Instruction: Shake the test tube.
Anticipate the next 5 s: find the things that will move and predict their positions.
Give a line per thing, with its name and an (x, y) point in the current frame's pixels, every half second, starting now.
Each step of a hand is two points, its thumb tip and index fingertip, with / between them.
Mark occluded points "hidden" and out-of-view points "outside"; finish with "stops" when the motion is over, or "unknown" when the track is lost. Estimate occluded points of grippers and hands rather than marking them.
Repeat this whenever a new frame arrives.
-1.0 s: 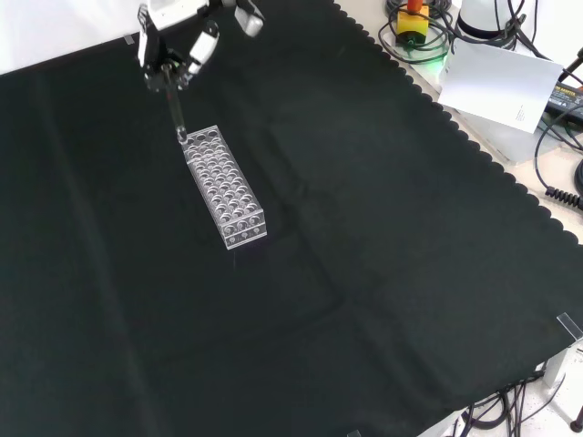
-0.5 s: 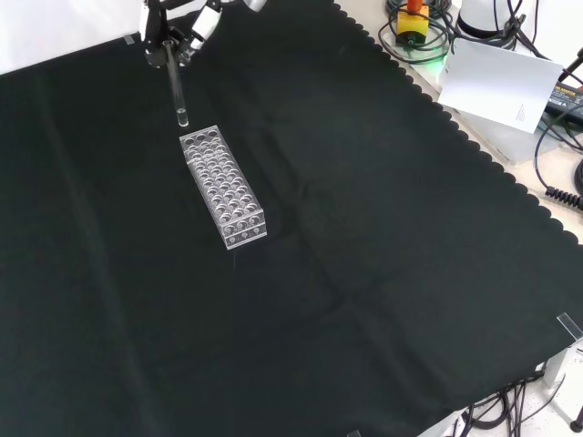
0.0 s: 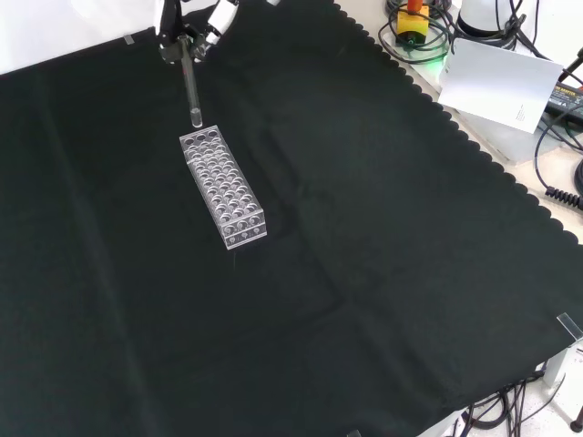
clear glass test tube: (190, 82) (202, 98) (197, 92) (179, 60) (161, 25) (165, 38) (177, 73) (183, 93) (186, 95) (179, 72) (157, 30)
black and white robot hand: (171, 56)/(195, 53) (183, 71)/(207, 68) (180, 67)/(204, 64) (165, 42)/(188, 39) (147, 11)/(171, 11) (150, 20)/(173, 20) (158, 50)/(181, 47) (163, 68)/(186, 64) (167, 70)/(190, 66) (164, 56)/(187, 52) (144, 17)/(168, 17)

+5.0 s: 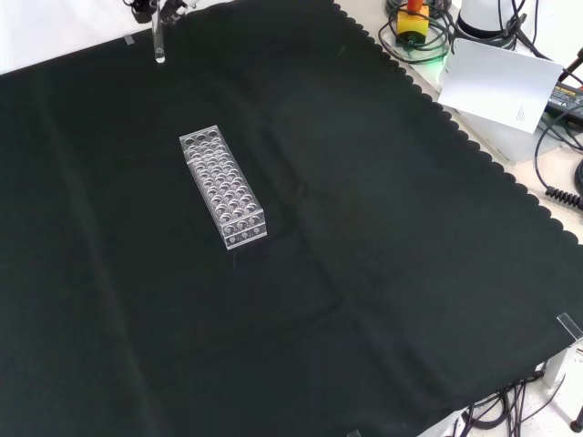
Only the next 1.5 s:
clear glass test tube: (157, 30) (161, 43) (169, 72) (172, 92)
black and white robot hand: (144, 17)/(168, 17) (146, 28)/(170, 27) (153, 57)/(175, 53) (155, 76)/(178, 73)

